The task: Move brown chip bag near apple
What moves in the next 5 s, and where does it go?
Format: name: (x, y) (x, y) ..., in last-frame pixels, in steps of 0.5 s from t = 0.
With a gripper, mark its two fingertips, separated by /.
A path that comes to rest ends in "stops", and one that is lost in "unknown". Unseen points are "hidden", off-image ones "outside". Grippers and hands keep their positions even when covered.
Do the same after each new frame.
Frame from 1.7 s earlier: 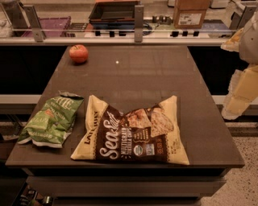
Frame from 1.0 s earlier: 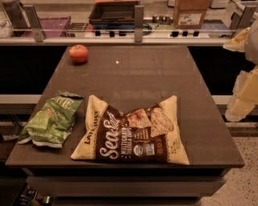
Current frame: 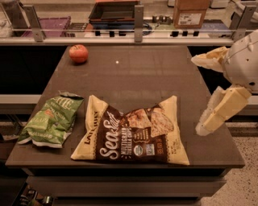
brown chip bag: (131, 133) (131, 133) (131, 133) (131, 133) (131, 133) (131, 133) (131, 133) (131, 133) (130, 133) (127, 131) (126, 130)
robot gripper: (192, 60)/(201, 132) (175, 68)/(177, 146) (168, 73)/(165, 148) (167, 76)/(162, 147) (168, 82)/(163, 149) (164, 88)/(160, 156) (159, 93)/(157, 161) (156, 98)/(154, 162) (153, 105)/(152, 155) (152, 112)/(149, 146) (152, 114)/(148, 143)

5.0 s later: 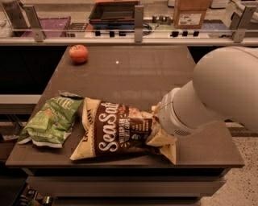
brown chip bag: (126, 130) (126, 130) (135, 121) (147, 106) (154, 84) (152, 63) (147, 48) (142, 39) (139, 40) (134, 43) (128, 47)
robot gripper: (152, 114)/(148, 143) (152, 113)/(148, 142) (159, 104)/(156, 130) (171, 89)/(167, 110) (178, 68)/(172, 89) (173, 48)/(168, 67) (164, 34)/(160, 51) (156, 26)/(153, 43) (154, 28)/(150, 44) (149, 31)/(145, 46) (143, 36)/(139, 50)

